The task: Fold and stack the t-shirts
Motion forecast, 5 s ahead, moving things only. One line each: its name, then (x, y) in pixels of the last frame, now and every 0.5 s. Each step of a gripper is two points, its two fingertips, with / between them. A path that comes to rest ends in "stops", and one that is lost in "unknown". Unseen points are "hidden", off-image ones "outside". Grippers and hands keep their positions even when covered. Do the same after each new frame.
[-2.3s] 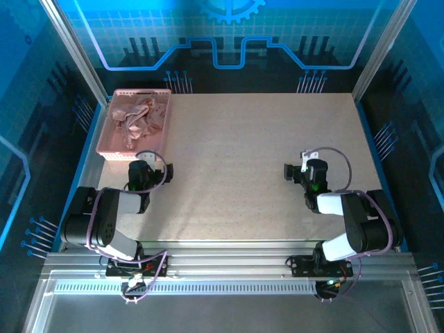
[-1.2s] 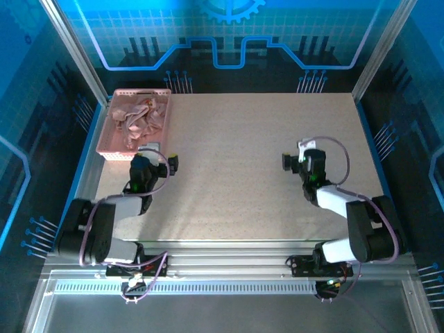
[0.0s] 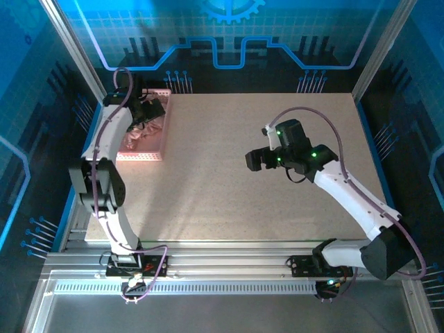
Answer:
pink t-shirt: (139, 121) (139, 121) (139, 121) (143, 117) (152, 106) (162, 94) (188, 84) (219, 99) (231, 154) stops
robot's left gripper: (135, 124)/(157, 113) (127, 130)/(146, 118) (133, 138)/(149, 129) (147, 133)/(147, 133) (149, 101)/(149, 101) (172, 70)/(172, 69) (184, 25)/(184, 25) (249, 49)/(249, 49) (218, 118)/(228, 109) (205, 143)/(222, 130) (209, 179)/(223, 166)
robot's right gripper: (250, 159)/(273, 152) (235, 154)/(256, 147) (230, 153)/(250, 147) (229, 153)/(250, 147) (230, 156)/(250, 150) (233, 150)/(254, 146) (242, 135)/(263, 136) (262, 121)/(283, 125) (266, 138)/(287, 142) (247, 157)/(267, 155) (238, 165)/(255, 161)

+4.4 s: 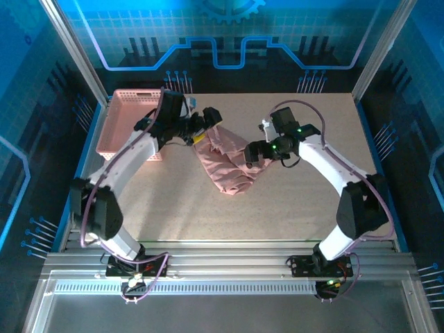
pink t-shirt: (229, 157) (229, 157) (229, 157) (230, 156) (224, 145) (226, 136) (232, 139) (252, 162) (263, 175) (262, 176) (260, 173)
robot's left gripper: (205, 135)/(221, 121) (207, 180)/(221, 168) (214, 177)/(225, 167) (219, 170)/(220, 170) (204, 115)/(204, 115) (195, 93)/(197, 92) (202, 95)/(203, 95) (215, 82)/(216, 82) (222, 129)/(238, 125) (200, 178)/(216, 169) (205, 180)/(211, 176)
robot's right gripper: (248, 157)/(270, 155) (237, 165)/(254, 160) (237, 169)/(252, 164) (243, 162)/(243, 162) (245, 124)/(245, 124) (276, 111)/(276, 111) (280, 115)/(281, 115) (297, 112)/(297, 112) (294, 123)/(306, 128) (269, 163)/(291, 164) (267, 179)/(287, 181)

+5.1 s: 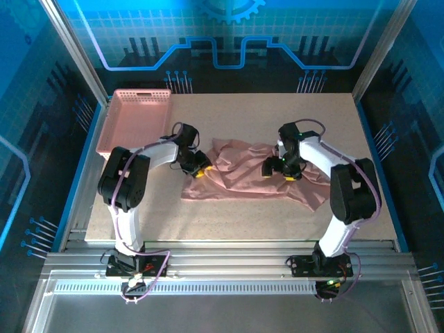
pink t-shirt: (259, 172) (257, 171) (255, 169) (254, 168) (255, 168) (255, 168) (255, 168) (255, 168) (254, 163) (250, 140) (246, 125)
robot's left gripper: (203, 173)/(209, 169) (192, 156)/(207, 144) (180, 179)/(188, 169) (182, 183)/(188, 177) (186, 177)/(186, 177) (186, 162)/(186, 162) (186, 162)/(186, 162) (184, 170)/(184, 169) (183, 162)/(183, 162) (174, 89)/(175, 89) (147, 55)/(147, 55)
robot's right gripper: (266, 176)/(286, 178) (268, 158)/(288, 162) (283, 182)/(305, 191) (297, 187)/(317, 202) (310, 186)/(327, 204) (319, 190)/(329, 203) (325, 190)/(333, 198) (323, 189)/(324, 190) (325, 165)/(325, 165) (319, 114)/(319, 114) (357, 73)/(357, 73)

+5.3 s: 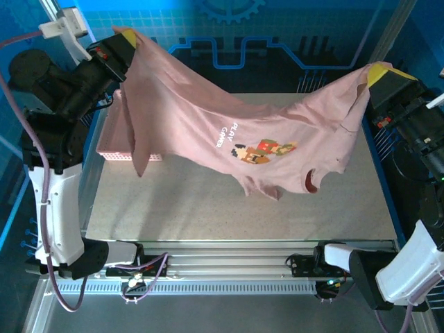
pink t-shirt: (239, 125) (239, 142) (245, 137) (251, 132) (254, 133) (255, 137) (255, 137) (255, 137) (255, 137) (254, 140) (249, 147)
robot's left gripper: (130, 33)/(131, 33) (169, 31)/(170, 31) (162, 12)/(163, 12) (180, 100)/(180, 100) (175, 173)/(188, 159) (166, 172)/(181, 155) (184, 172)/(195, 159) (191, 163)/(199, 152) (194, 159)/(194, 159) (189, 164)/(190, 164) (180, 173)/(180, 172)
robot's right gripper: (374, 66)/(374, 66) (325, 43)/(326, 44) (322, 23)/(322, 23) (299, 128)/(299, 128) (298, 184)/(316, 193) (299, 188)/(319, 201) (295, 196)/(311, 208) (293, 202)/(304, 211) (299, 198)/(310, 205) (300, 209)/(301, 209) (318, 202)/(318, 203)

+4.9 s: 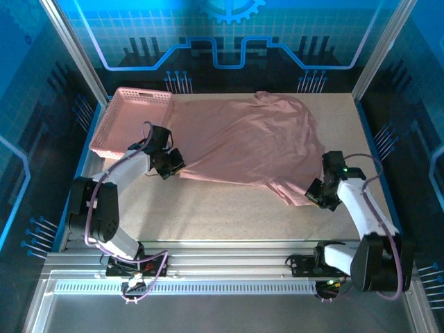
pink t-shirt: (250, 145) (246, 157) (245, 151) (245, 146) stops
robot's left gripper: (182, 168)/(182, 168) (173, 189)/(173, 189) (174, 172)/(174, 172) (179, 151)/(179, 151) (177, 142)/(177, 142) (180, 139)/(181, 138) (169, 136)/(185, 125) (171, 170)/(182, 161) (172, 160)/(180, 152) (175, 153)/(176, 153) (166, 169)/(175, 161)
robot's right gripper: (314, 202)/(314, 202) (322, 209)/(322, 209) (317, 183)/(318, 184) (314, 155)/(314, 155) (310, 139)/(311, 139) (306, 138)/(307, 138) (297, 131)/(314, 141) (295, 166)/(310, 176) (297, 172)/(311, 182) (306, 174)/(310, 177) (309, 181)/(309, 182)

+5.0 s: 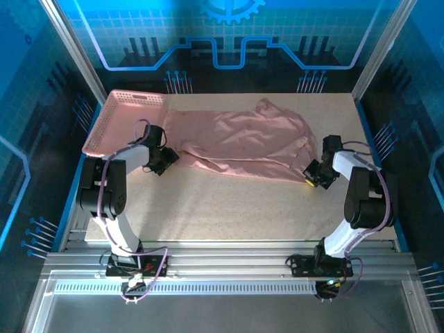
pink t-shirt: (245, 142) (247, 144) (248, 146) (246, 155) (244, 164) stops
robot's left gripper: (166, 169)/(175, 161) (169, 161)/(177, 153) (178, 159)/(178, 159) (173, 173)/(173, 173) (170, 186)/(178, 181) (177, 189)/(184, 183) (175, 182)/(179, 176) (176, 184)/(180, 179) (179, 173)/(179, 173) (171, 168)/(171, 167) (162, 163)/(162, 163)
robot's right gripper: (309, 181)/(309, 182) (313, 182)/(313, 182) (315, 182)/(315, 182) (320, 182)/(321, 183) (314, 190)/(322, 196) (303, 180)/(316, 192) (299, 180)/(312, 191) (299, 181)/(312, 192) (298, 181)/(310, 192) (293, 173)/(306, 182) (292, 172)/(306, 182)

